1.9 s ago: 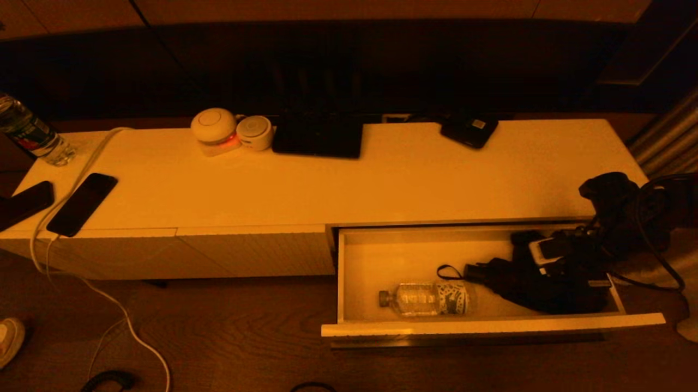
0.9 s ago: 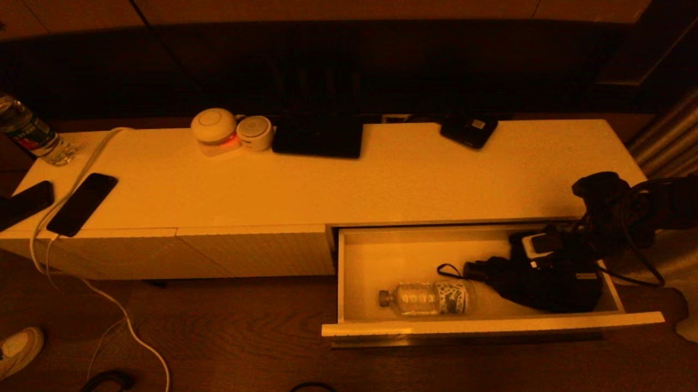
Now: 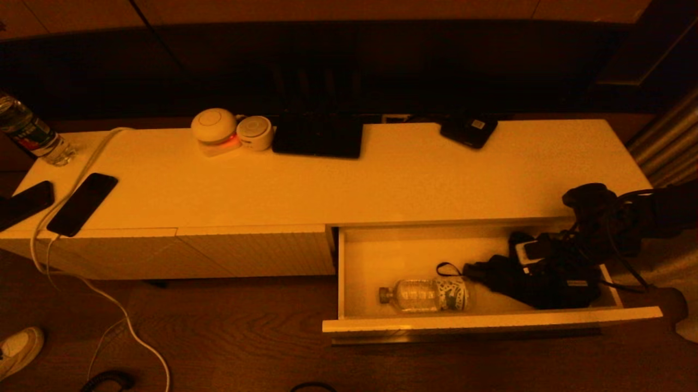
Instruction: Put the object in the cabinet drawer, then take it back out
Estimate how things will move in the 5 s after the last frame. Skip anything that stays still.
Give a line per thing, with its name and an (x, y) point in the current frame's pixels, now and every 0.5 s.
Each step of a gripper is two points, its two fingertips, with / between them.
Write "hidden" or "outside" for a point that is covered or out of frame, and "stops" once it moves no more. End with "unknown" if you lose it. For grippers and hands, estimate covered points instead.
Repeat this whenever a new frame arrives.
black folding umbrella: (540, 277) (538, 273) (539, 272) (543, 270) (553, 265) (577, 237) (586, 191) (562, 181) (550, 174) stops
robot's right gripper: (538, 293)/(527, 251) (535, 283)/(530, 263) (539, 288)/(533, 269) (546, 287)/(540, 268) (564, 279)/(559, 259) (602, 256)/(599, 233) (616, 207)/(618, 183) (576, 196)/(578, 177) (553, 189)/(556, 169) (558, 205)/(563, 166) (567, 244)/(568, 191)

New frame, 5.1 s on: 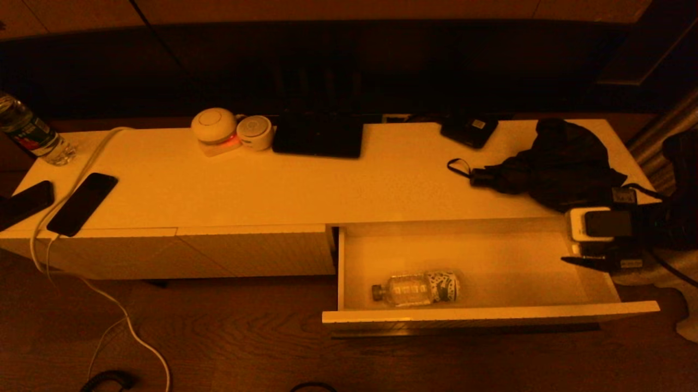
robot's right gripper: (565, 257)/(562, 203) (546, 310)/(533, 249) (505, 298)/(497, 244) (480, 289)/(478, 242) (473, 297)/(469, 250) (465, 301)/(462, 255) (458, 298)/(456, 253) (456, 294)/(454, 249) (455, 288)/(451, 244) (446, 288)/(442, 245) (444, 291)/(439, 248)

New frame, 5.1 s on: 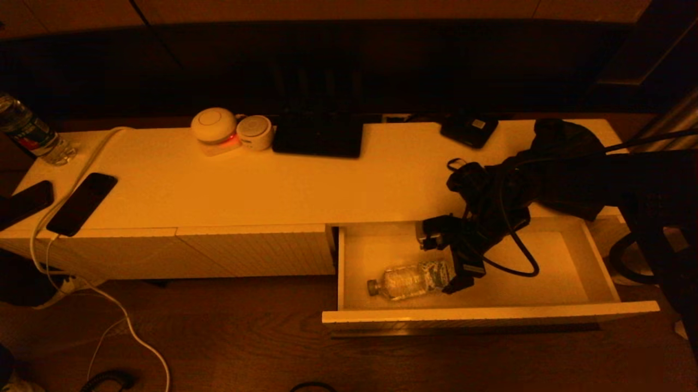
robot's right gripper: (443, 291)/(438, 248) (444, 296)/(437, 252) (441, 297)/(435, 253) (441, 296)/(435, 253) (441, 291)/(436, 248) (435, 290)/(431, 247) (428, 292)/(425, 250) (428, 294)/(425, 252) (427, 294)/(425, 253) (426, 295)/(424, 255) (426, 285)/(424, 263)

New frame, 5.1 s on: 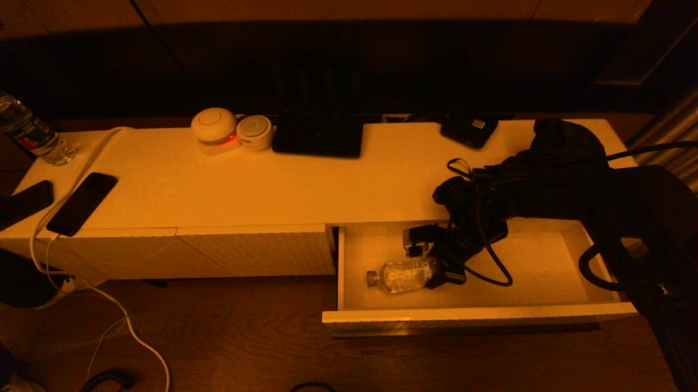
clear plastic bottle: (413, 274) (423, 266) (436, 253) (464, 203) (465, 127) (453, 120) (447, 120) (441, 122) (431, 128) (427, 133) (427, 134)
robot's right gripper: (426, 285)/(425, 263) (432, 279)/(431, 257) (454, 269)/(453, 245) (477, 219)/(486, 194) (465, 155)/(487, 143) (427, 146)/(453, 140) (432, 137)/(458, 139) (424, 127)/(447, 134) (409, 140)/(432, 148) (409, 148)/(432, 156) (406, 153)/(429, 160)

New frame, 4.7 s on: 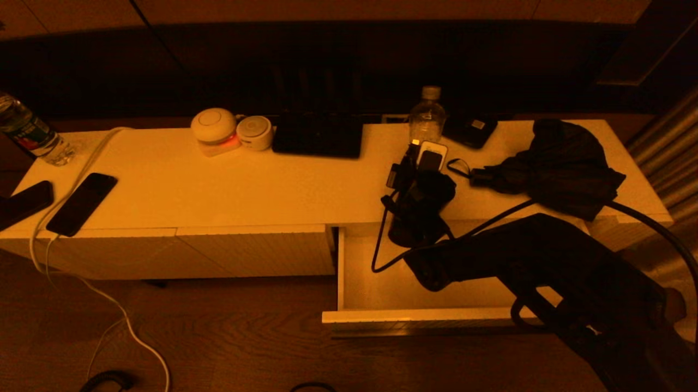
robot's right gripper: (404, 155)/(428, 163) (409, 149)/(432, 157) (409, 144)/(433, 152) (407, 145)/(431, 152) (403, 153)/(427, 159) (396, 152)/(434, 162) (402, 136)/(447, 149) (423, 86)/(476, 107) (457, 15)/(523, 48) (492, 26)/(533, 26) (511, 241)/(512, 240)

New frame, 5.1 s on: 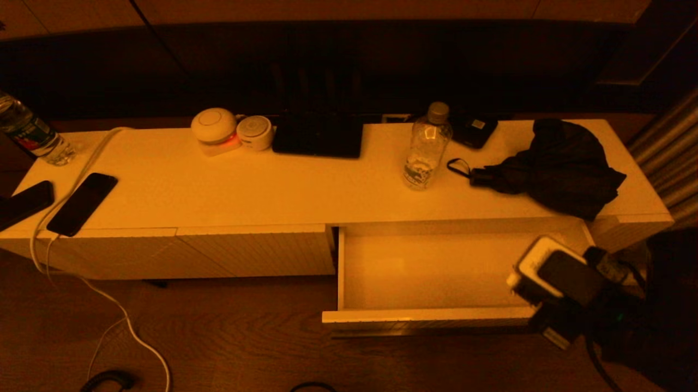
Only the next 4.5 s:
white cabinet drawer: (477, 268) (477, 268) (477, 268) (477, 268) (474, 256) (469, 235) (463, 211) (461, 200) stops
robot's right gripper: (517, 267)/(518, 266) outside outside (502, 352)/(502, 351) (489, 314)/(490, 313) (472, 282)/(472, 281) (457, 248)/(458, 247) (452, 229)/(452, 228) (468, 234)/(469, 233) (546, 246)/(546, 245)

